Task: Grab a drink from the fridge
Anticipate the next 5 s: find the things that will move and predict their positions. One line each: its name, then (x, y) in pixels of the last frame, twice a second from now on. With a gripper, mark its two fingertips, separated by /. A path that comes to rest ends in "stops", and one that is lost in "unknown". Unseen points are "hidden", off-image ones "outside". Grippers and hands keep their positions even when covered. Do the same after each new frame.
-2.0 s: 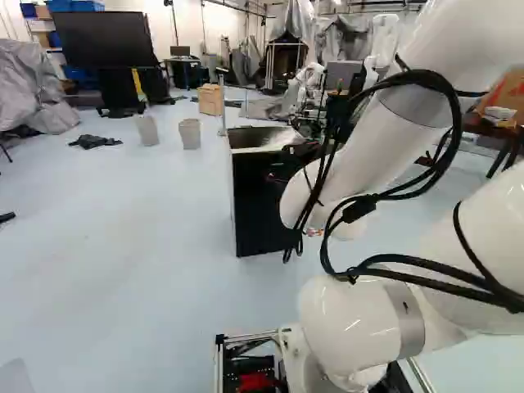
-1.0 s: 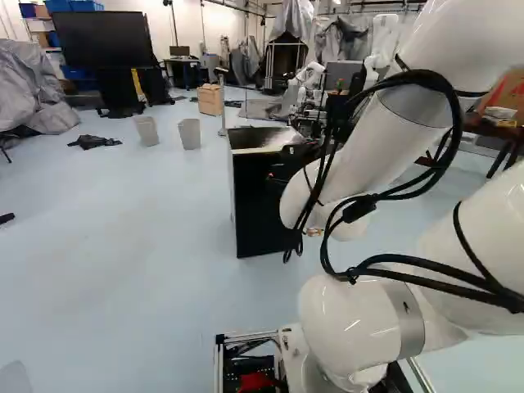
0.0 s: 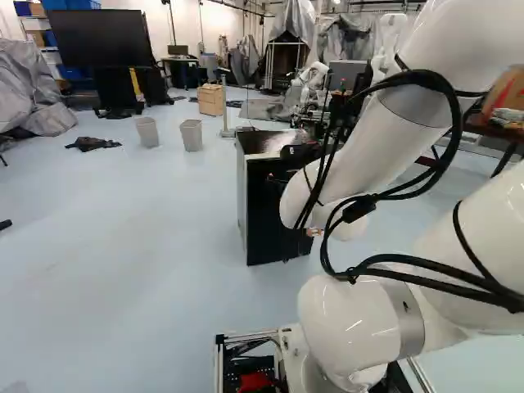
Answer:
black mini fridge door: (286, 208) (294, 209) (303, 210) (308, 211) stops
robot's right gripper: (271, 176)/(307, 175) (271, 176)/(307, 175) (271, 176)/(307, 175) (271, 176)/(307, 175) (271, 176)/(307, 175) (270, 173)/(306, 174) (273, 168)/(309, 175) (278, 172)/(313, 182) (280, 176)/(314, 188) (280, 177)/(314, 189) (272, 173)/(305, 186)

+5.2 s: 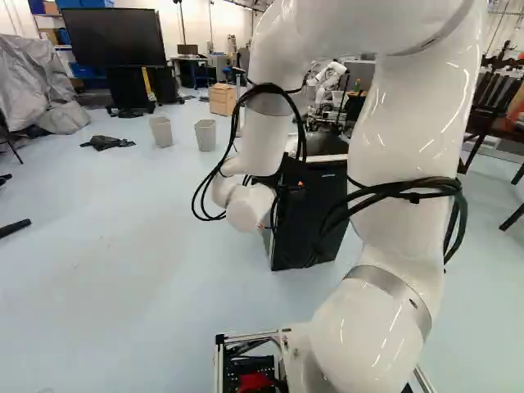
robot's right gripper: (267, 171)/(299, 184) (259, 166)/(289, 179) (257, 161)/(284, 176) (261, 163)/(287, 179) (265, 165)/(290, 183) (266, 168)/(290, 186) (270, 168)/(293, 186) (275, 167)/(297, 185) (279, 167)/(302, 185) (285, 168)/(308, 187) (291, 173)/(315, 192)

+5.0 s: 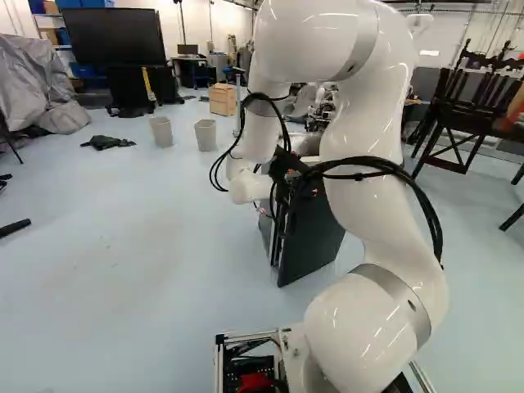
black mini fridge door: (317, 220) (325, 228) (328, 230) (330, 232) (334, 234) (346, 238) (358, 241) (369, 242) (380, 243) (387, 243) (392, 243)
red drink can: hidden hidden hidden hidden hidden hidden hidden (355, 196) (364, 198) (368, 198) hidden
green drink can: hidden hidden hidden hidden hidden hidden (340, 244) (351, 247) (363, 249) (371, 249) (378, 250)
robot's right gripper: (291, 173)/(315, 192) (297, 180)/(323, 199) (304, 188)/(334, 208) (316, 196)/(348, 218) (333, 201)/(368, 225) (349, 208)/(386, 235) (370, 216)/(407, 248) (392, 222)/(428, 259) (412, 224)/(442, 263) (428, 222)/(452, 261) (443, 220)/(461, 259)

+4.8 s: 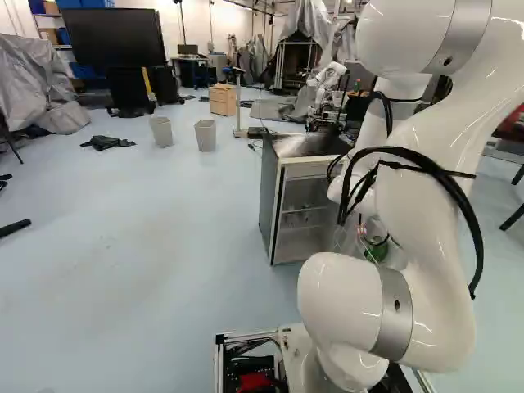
green drink can: (376, 250) (380, 250) (385, 250) stops
robot's right gripper: (437, 221)/(457, 260) (452, 219)/(467, 257) (463, 218)/(475, 255) (456, 218)/(474, 257) (437, 210)/(468, 246) (410, 199)/(449, 230) (379, 191)/(421, 214) (347, 183)/(388, 198) (326, 176)/(365, 185) (312, 173)/(349, 178) (299, 179)/(333, 181)

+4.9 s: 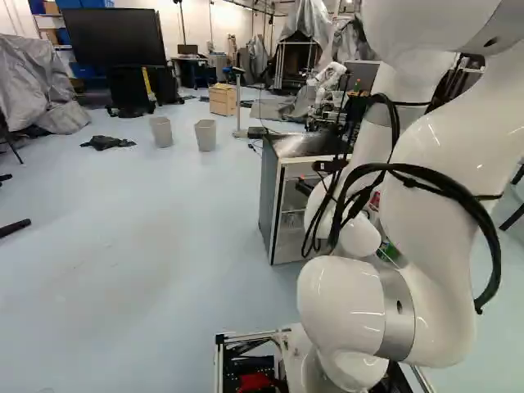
robot's right gripper: (301, 178)/(335, 180) (295, 184)/(328, 185) (295, 184)/(328, 185) (297, 183)/(330, 184) (302, 179)/(335, 183) (316, 176)/(350, 183) (334, 176)/(368, 187) (352, 179)/(385, 195) (366, 185)/(396, 204) (368, 184)/(397, 204) (373, 182)/(400, 203)

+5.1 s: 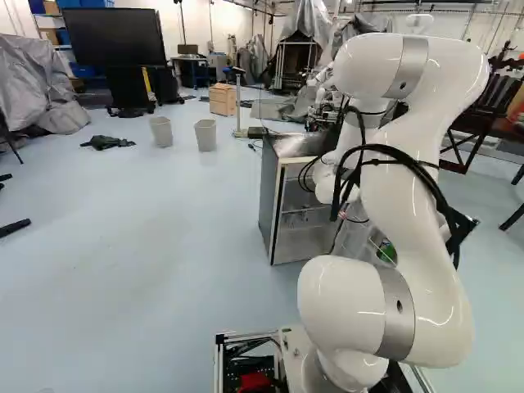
robot's right gripper: (374, 183)/(401, 203) (371, 185)/(398, 206) (368, 185)/(395, 206) (368, 184)/(394, 204) (369, 182)/(395, 202) (372, 183)/(399, 203) (372, 185)/(401, 202) (371, 186)/(401, 202) (371, 188)/(401, 203) (380, 192)/(394, 199) (382, 192)/(393, 198)

